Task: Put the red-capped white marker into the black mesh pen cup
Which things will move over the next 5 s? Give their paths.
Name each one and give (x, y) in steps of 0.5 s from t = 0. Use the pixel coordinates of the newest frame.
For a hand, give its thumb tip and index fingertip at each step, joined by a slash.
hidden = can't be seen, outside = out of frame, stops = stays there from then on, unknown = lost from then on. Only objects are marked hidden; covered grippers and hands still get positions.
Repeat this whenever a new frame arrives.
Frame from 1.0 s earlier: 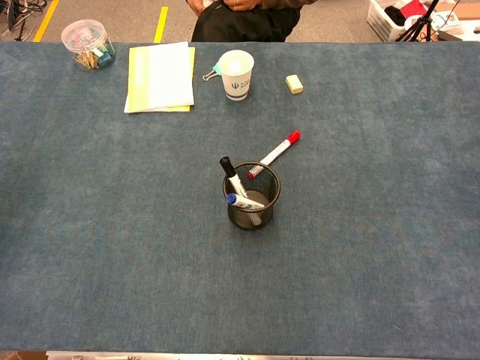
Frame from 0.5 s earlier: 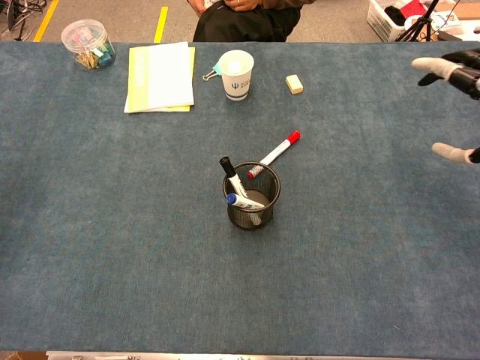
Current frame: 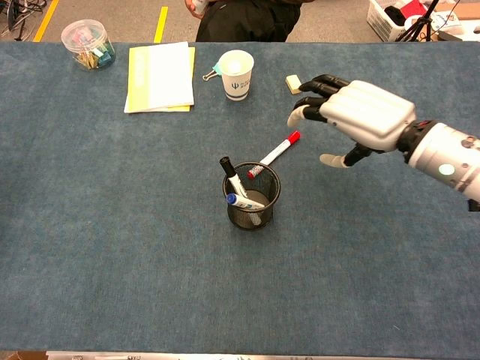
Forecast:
red-capped white marker: (275, 154) (275, 154) (275, 154) (275, 154) (276, 155) (280, 148) (273, 117) (266, 149) (258, 180) (258, 197) (260, 200)
white five-fingered robot hand: (321, 158)/(289, 124) (283, 175)/(259, 159) (272, 176)/(254, 159) (265, 172)/(251, 161) (263, 170)/(254, 164) (269, 164)/(262, 159) (265, 130)/(257, 119) (263, 150)/(255, 138) (254, 180)/(244, 168) (266, 175)/(241, 138) (349, 133)/(323, 86)
human hand on the left: (193, 7)/(201, 16) (185, 4)/(194, 13) (183, 4)/(193, 14) (185, 6)/(195, 14) (185, 6)/(195, 15) (183, 5)/(192, 16) stops

